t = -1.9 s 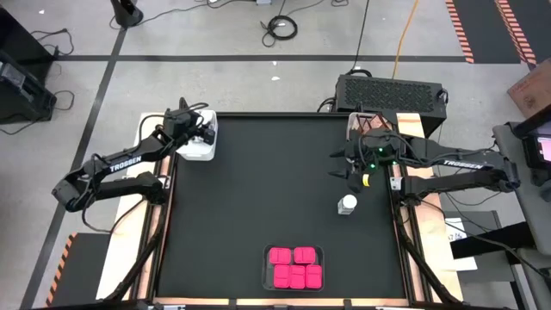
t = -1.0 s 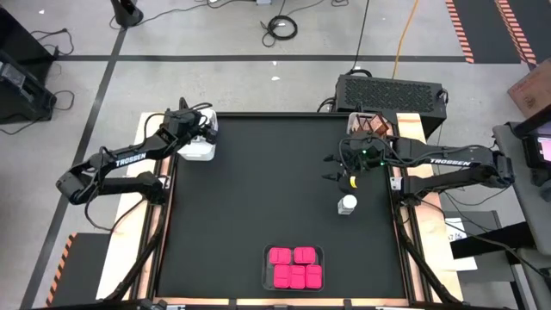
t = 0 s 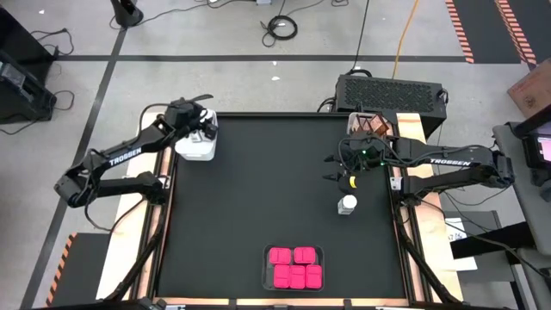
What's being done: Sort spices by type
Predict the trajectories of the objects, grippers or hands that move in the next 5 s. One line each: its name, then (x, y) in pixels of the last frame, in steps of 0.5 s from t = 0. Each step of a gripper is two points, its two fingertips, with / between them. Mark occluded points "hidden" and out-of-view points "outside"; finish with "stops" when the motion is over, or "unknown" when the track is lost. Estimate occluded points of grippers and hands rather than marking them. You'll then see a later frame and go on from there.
white-capped spice bottle: (347, 205) (347, 205) (347, 205) (347, 205) (347, 205) (347, 205) (346, 204) (336, 195) (333, 192) stops
left gripper: (200, 116)/(218, 127) (228, 114)/(238, 128) (256, 131)/(260, 145) (283, 152)/(284, 166) (305, 169)/(302, 183) (304, 170)/(301, 184) (304, 171)/(301, 185) (307, 169)/(304, 184) (317, 175)/(313, 190) (330, 183)/(324, 199) (335, 175)/(329, 198)
right gripper: (322, 177)/(324, 160) (326, 181)/(328, 164) (334, 192)/(334, 176) (341, 206)/(340, 190) (348, 216)/(345, 202) (347, 215)/(345, 203) (346, 213)/(345, 204) (338, 204)/(338, 200) stops

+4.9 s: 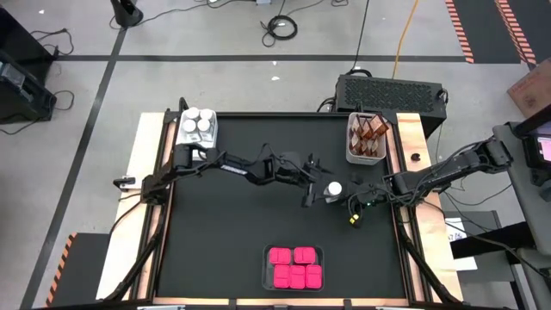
white-capped spice bottle: (332, 192) (332, 192) (332, 192) (332, 192) (333, 193) (312, 156) (261, 124) (215, 120) (205, 126) (203, 134) (201, 141)
left gripper: (334, 174)/(328, 197) (341, 181)/(335, 202) (341, 183)/(336, 201) (340, 187)/(336, 200) (340, 188)/(336, 201) (318, 150)/(316, 163) (262, 121)/(267, 132) (211, 118)/(221, 126) (200, 125)/(211, 131) (198, 132)/(209, 138) (196, 139)/(208, 146)

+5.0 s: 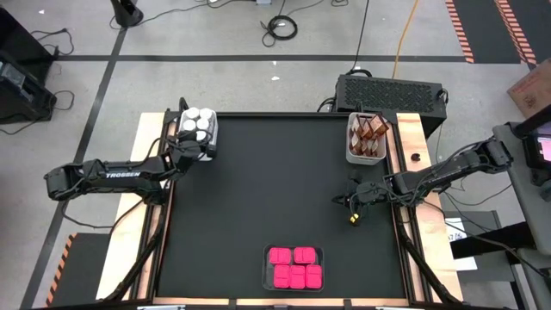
left gripper: (196, 139)/(208, 146) (195, 139)/(208, 146) (191, 135)/(213, 146) (205, 121)/(223, 133) (220, 131)/(230, 146) (230, 139)/(233, 156) (221, 140)/(225, 154) (211, 141)/(217, 153) (205, 142)/(213, 152) stops
right gripper: (331, 201)/(331, 199) (331, 201)/(331, 198) (331, 201)/(331, 198) (322, 195)/(323, 191) (333, 171)/(335, 168) (343, 153)/(345, 150) (344, 156)/(345, 154) (345, 159)/(346, 157) stops

